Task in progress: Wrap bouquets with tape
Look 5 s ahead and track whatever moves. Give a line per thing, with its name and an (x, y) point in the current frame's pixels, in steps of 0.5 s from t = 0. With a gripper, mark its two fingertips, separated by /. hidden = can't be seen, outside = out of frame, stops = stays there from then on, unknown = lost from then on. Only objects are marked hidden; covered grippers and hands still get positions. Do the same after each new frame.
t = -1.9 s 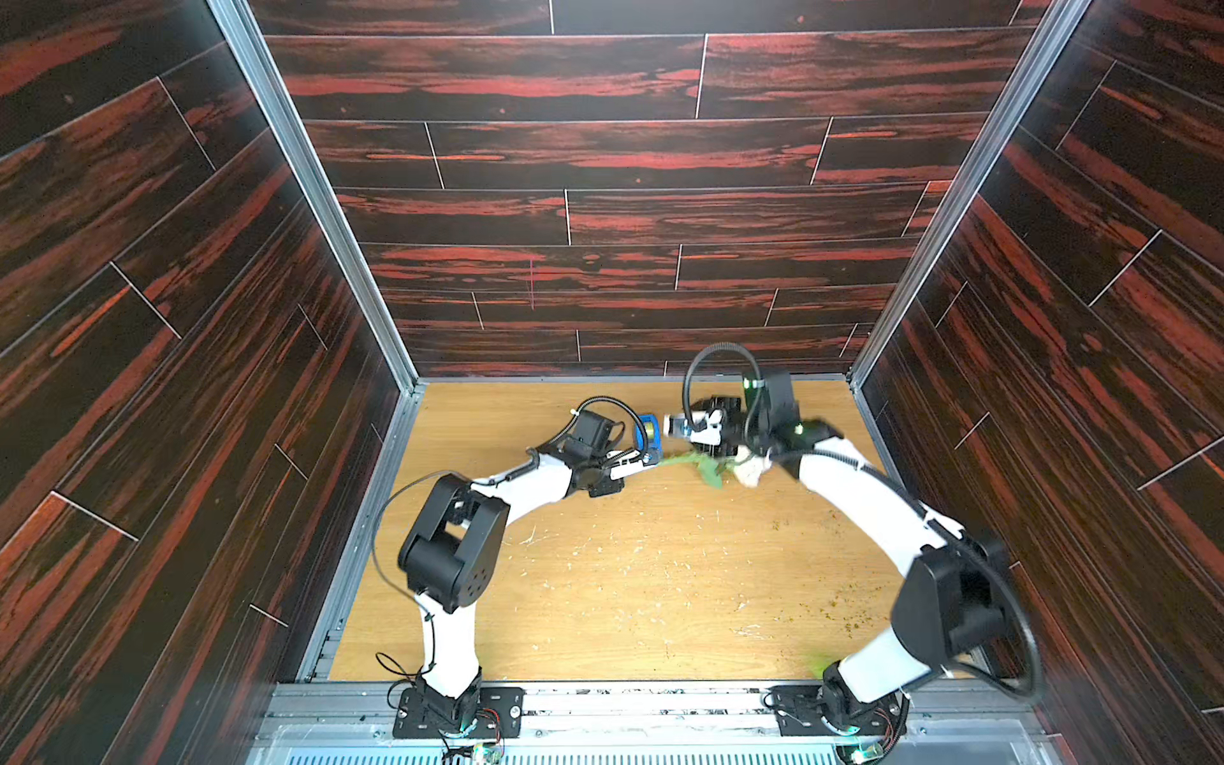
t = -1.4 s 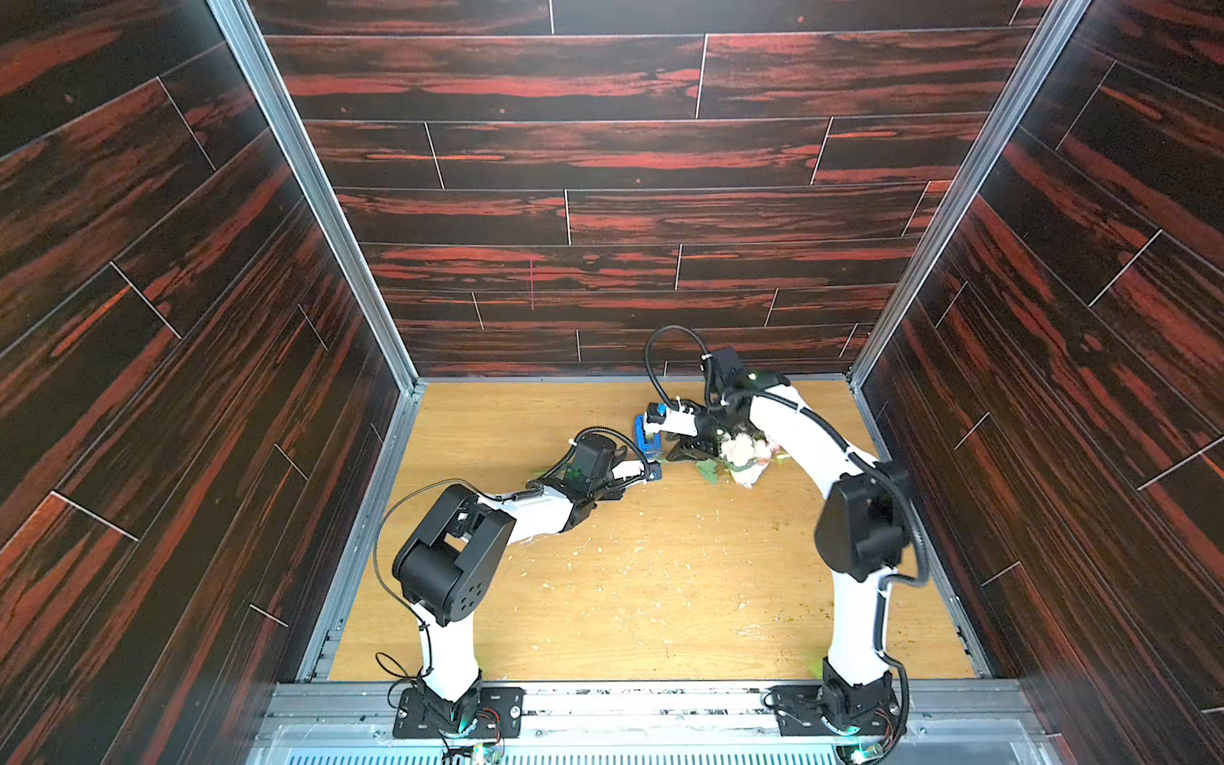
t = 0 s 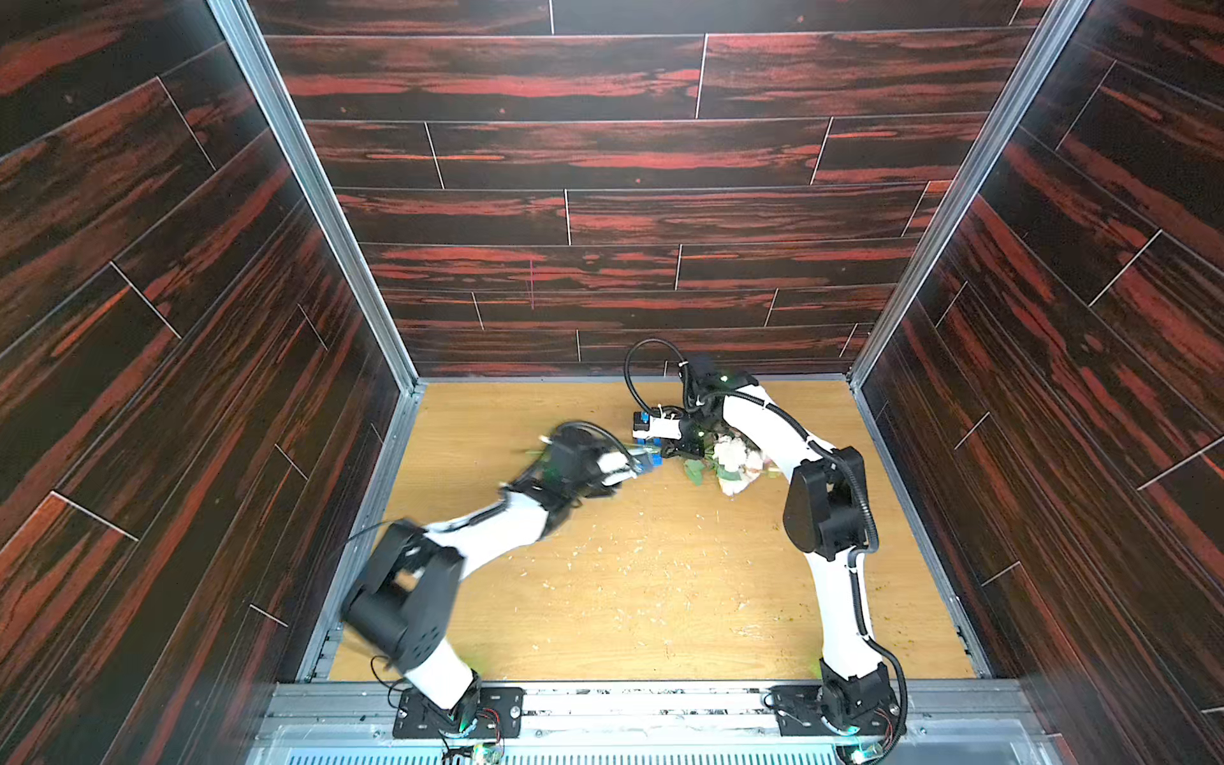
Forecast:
bouquet of pale pink flowers: (702, 461) (692, 459) (708, 438) (712, 443) (711, 446) (708, 438) (716, 477) (722, 507) (719, 512) stops
robot's left gripper: (612, 441)/(619, 464) (581, 429)/(589, 453) (602, 459)/(607, 488) (614, 457)/(618, 484) (618, 469)/(618, 471) (616, 465)/(616, 468) (619, 483)/(619, 485) (627, 507)/(626, 509) stops
robot's right gripper: (664, 454)/(664, 451) (663, 457)/(663, 453) (658, 445)/(657, 442) (653, 446)/(652, 444) (654, 459)/(652, 446) (669, 441)/(692, 408) (677, 399)/(710, 380) (661, 448)/(680, 452) (654, 442)/(668, 447) (650, 454)/(660, 458) (650, 456)/(651, 456)

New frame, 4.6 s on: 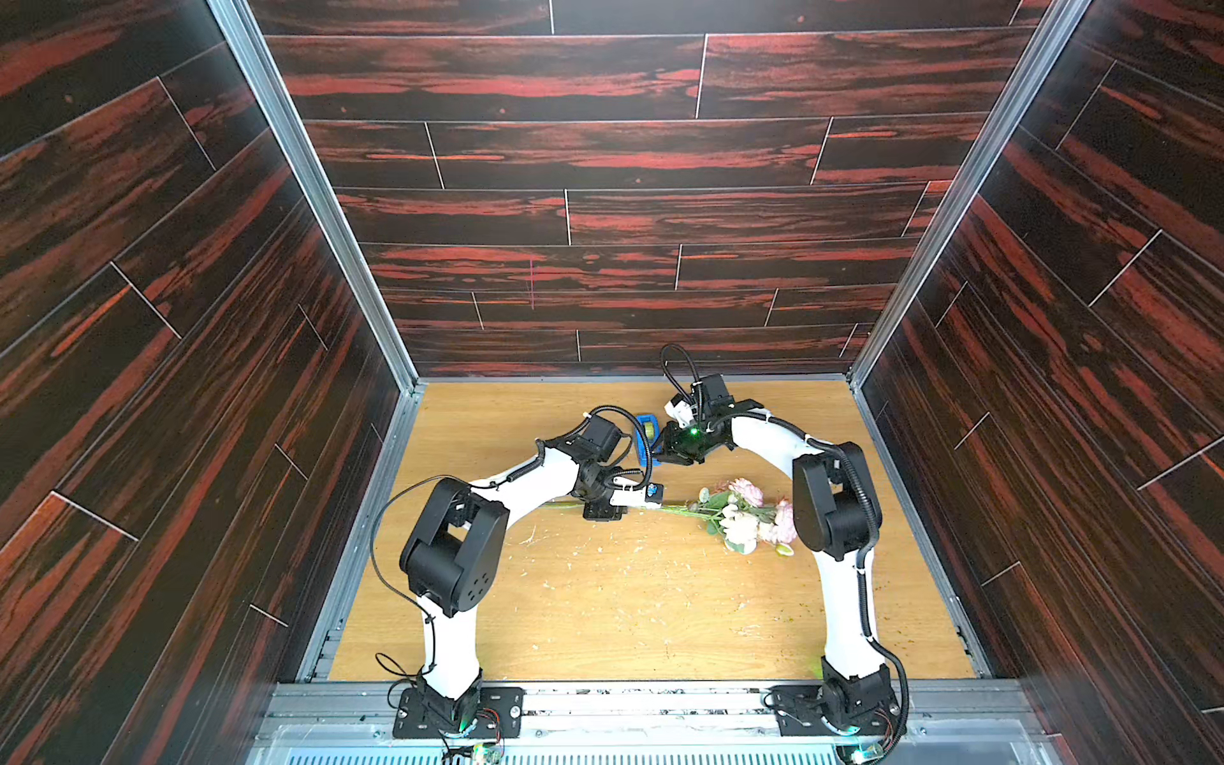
bouquet of pale pink flowers: (717, 513) (715, 518) (715, 518) (718, 490) (724, 418) (727, 354) (729, 345) (730, 339) (728, 339) (720, 333) (692, 305)
robot's left gripper: (626, 510)/(626, 513) (628, 515)/(628, 517) (630, 514)/(629, 516) (627, 508)/(627, 511) (629, 484)/(629, 487) (639, 456)/(641, 458) (646, 464)/(647, 467) (645, 471)/(646, 474) (642, 471)/(643, 474) (627, 449)/(629, 452) (630, 441)/(632, 443)
robot's right gripper: (649, 453)/(658, 457) (650, 457)/(651, 457) (656, 473)/(656, 473) (693, 426)/(708, 431) (811, 333)/(868, 327) (774, 516)/(802, 470) (724, 530)/(736, 480) (666, 469)/(675, 435) (666, 443)/(667, 442) (665, 484)/(665, 483) (616, 504)/(616, 504)

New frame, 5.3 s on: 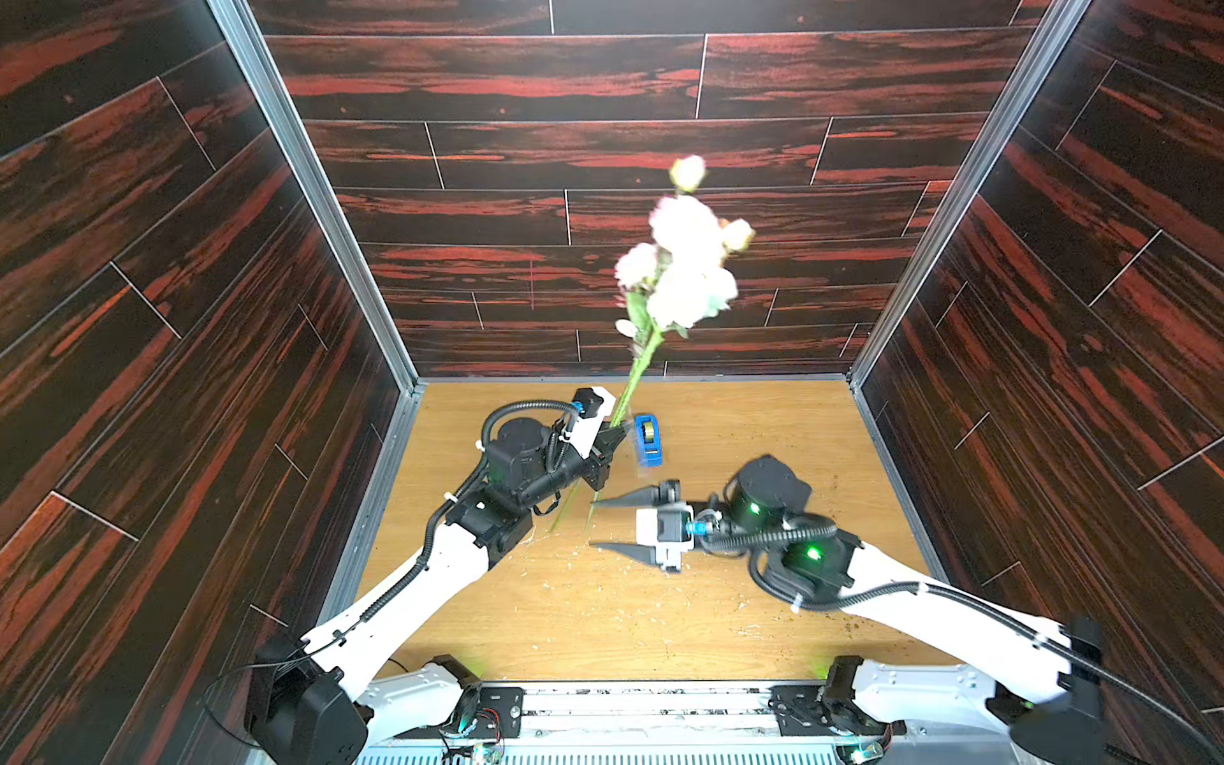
bouquet of pale pink flowers: (671, 285) (648, 273) (665, 291) (664, 288) (663, 286) (659, 290) (668, 294) (695, 280) (713, 264) (726, 252) (743, 240)
robot's left gripper: (627, 424)/(630, 426) (636, 422)/(638, 425) (646, 441)/(648, 444) (648, 445)/(649, 448) (647, 445)/(648, 448) (619, 414)/(643, 449) (570, 383)/(601, 397) (538, 374)/(578, 378) (567, 408)/(596, 443) (630, 440)/(648, 490) (644, 449)/(651, 464)
robot's right gripper: (590, 542)/(591, 506) (681, 479)/(707, 442) (650, 432)/(664, 400) (631, 434)/(639, 406) (615, 426)/(620, 409) (622, 407)/(624, 402) (622, 425)/(624, 420) (641, 407)/(644, 403) (653, 399)/(656, 395) (640, 403)/(642, 399) (642, 387)/(645, 383)

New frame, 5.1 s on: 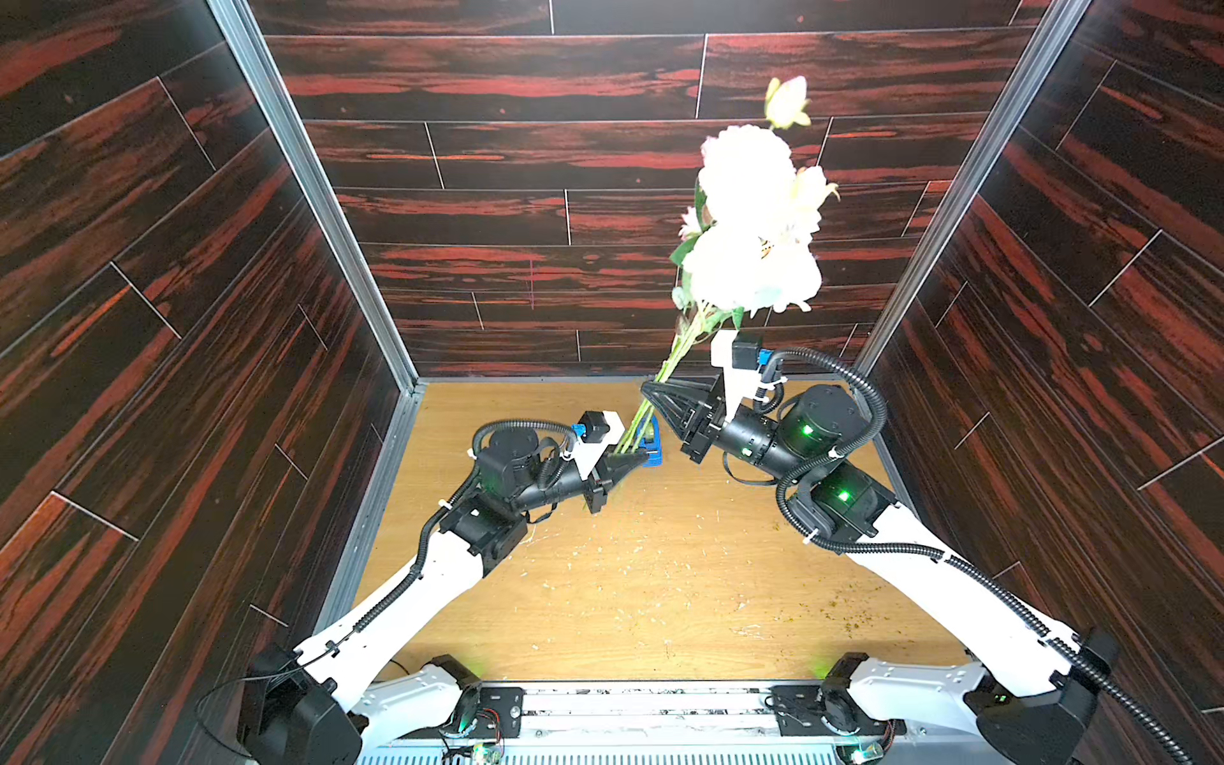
bouquet of pale pink flowers: (746, 237) (753, 237) (731, 210) (728, 208) (719, 203) (715, 207) (725, 216) (738, 232) stops
strip of clear tape: hidden (639, 394) (629, 390) (627, 393) (622, 398) (618, 400) (620, 407) (627, 415) (628, 418) (638, 423) (645, 416)
robot's left gripper: (646, 452)/(648, 455) (636, 454)/(637, 457) (635, 454)/(636, 456) (634, 456)/(635, 459) (635, 456)/(636, 459) (633, 459)/(634, 461) (636, 468)/(637, 471) (642, 478)/(643, 481) (642, 481)/(643, 484) (646, 494)/(646, 497) (633, 476)/(635, 479)
robot's right gripper: (644, 384)/(646, 381) (666, 442)/(686, 411) (642, 467)/(650, 441) (628, 437)/(632, 424) (626, 433)/(627, 432) (656, 401)/(656, 401) (651, 464)/(656, 434) (632, 460)/(632, 447) (630, 457)/(630, 456) (637, 419)/(637, 418) (675, 412)/(676, 412)

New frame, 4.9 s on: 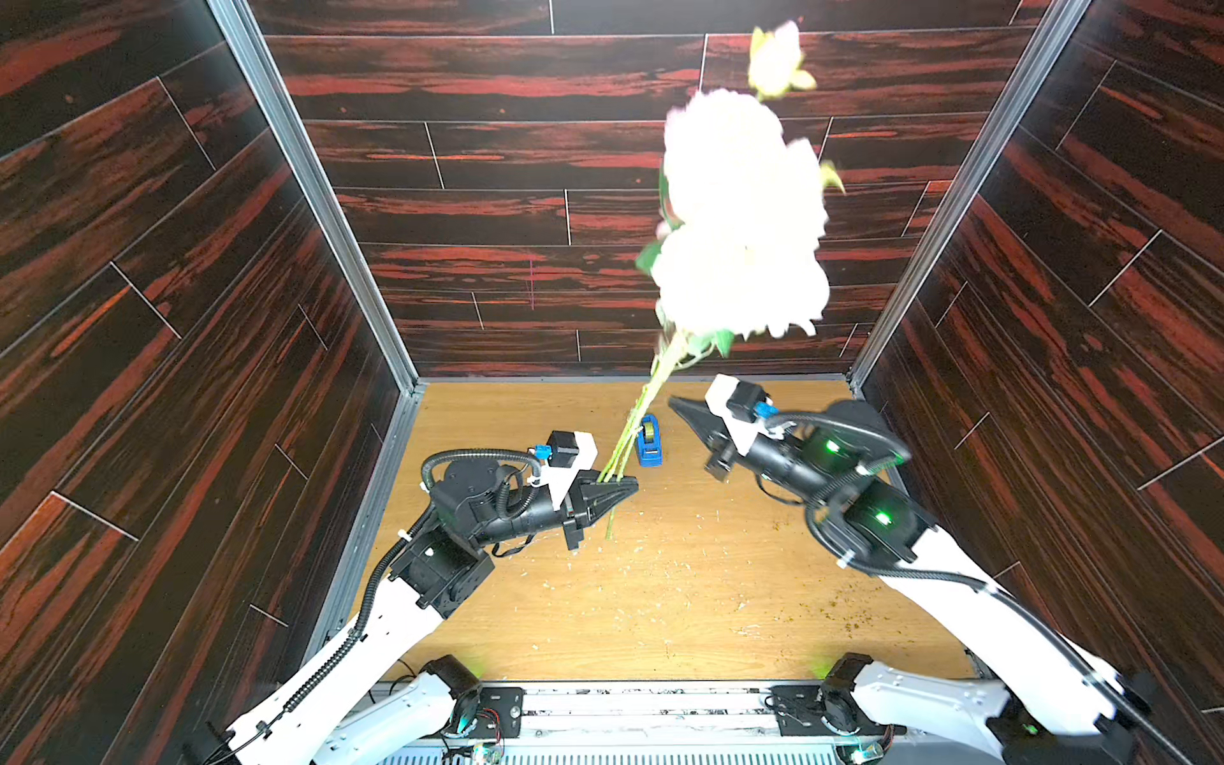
bouquet of pale pink flowers: (734, 226) (759, 272) (752, 275) (791, 284) (786, 270) (778, 263) (749, 253) (747, 271) (749, 219) (732, 223) (724, 232)
strip of clear tape: (641, 417) (662, 413) hidden (659, 441) (659, 461) (646, 431) (627, 402) hidden hidden hidden hidden
robot's left gripper: (636, 482)/(637, 485) (622, 454)/(624, 456) (618, 449)/(620, 451) (626, 464)/(627, 467) (636, 467)/(637, 470) (635, 461)/(636, 464) (628, 448)/(630, 450) (646, 465)/(655, 503) (649, 449)/(650, 452) (631, 437)/(634, 439) (617, 422)/(652, 458)
robot's right gripper: (668, 401)/(669, 401) (655, 449)/(655, 448) (636, 422)/(640, 413) (718, 420)/(733, 403) (668, 443)/(672, 409) (637, 427)/(640, 393) (617, 385)/(618, 379) (623, 438)/(621, 431) (639, 393)/(648, 365) (614, 365)/(625, 354) (615, 382)/(617, 378)

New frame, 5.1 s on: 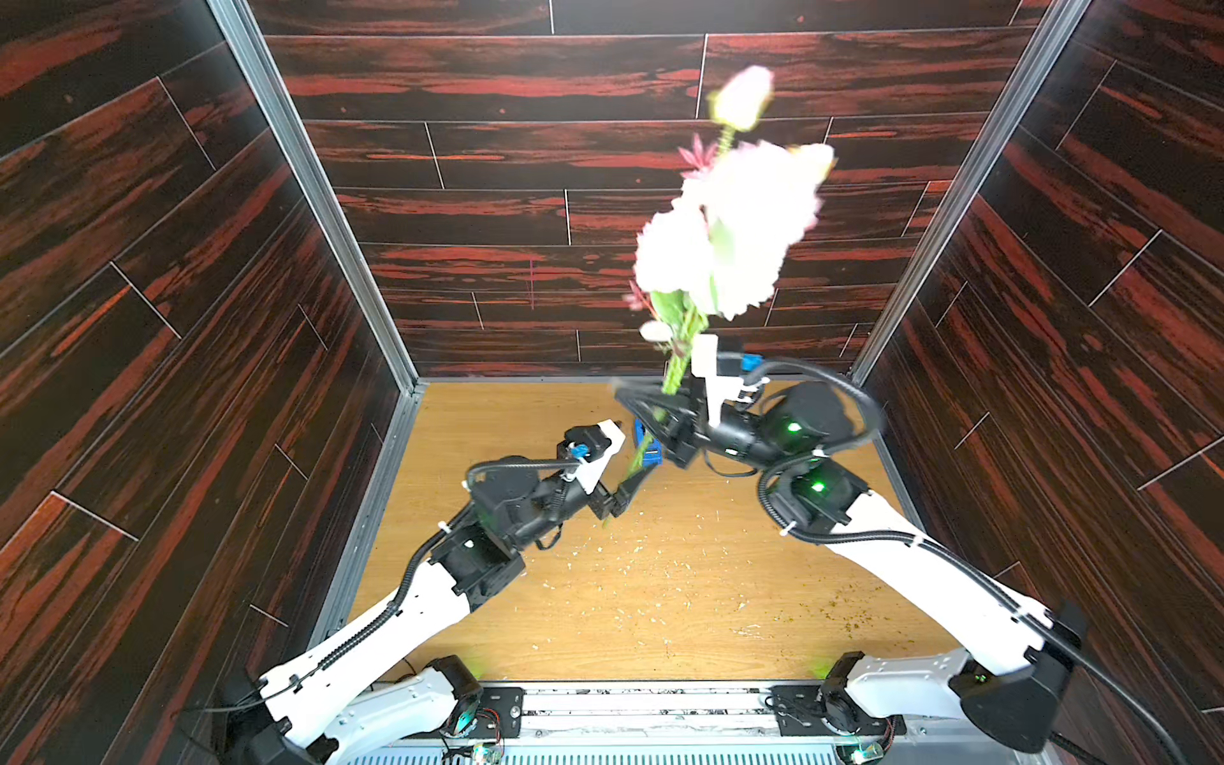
bouquet of pale pink flowers: (723, 233) (798, 235) (775, 210) (772, 221) (778, 244) (751, 249) (739, 231) (726, 241) (720, 259) (740, 254) (744, 241)
robot's left gripper: (622, 426)/(655, 463) (670, 474)/(673, 485) (649, 443)/(651, 446) (637, 433)/(640, 436) (619, 419)/(638, 433) (648, 443)/(665, 470) (659, 448)/(661, 451) (627, 427)/(634, 432) (657, 445)/(672, 467) (664, 453)/(666, 455) (633, 416)/(659, 436)
robot's right gripper: (616, 393)/(617, 389) (642, 432)/(641, 426) (629, 390)/(641, 364) (641, 364)/(658, 348) (644, 352)/(647, 350) (639, 416)/(638, 411) (646, 370)/(656, 352) (644, 350)/(646, 349) (635, 408)/(635, 404) (644, 375)/(649, 364) (643, 348)/(645, 346)

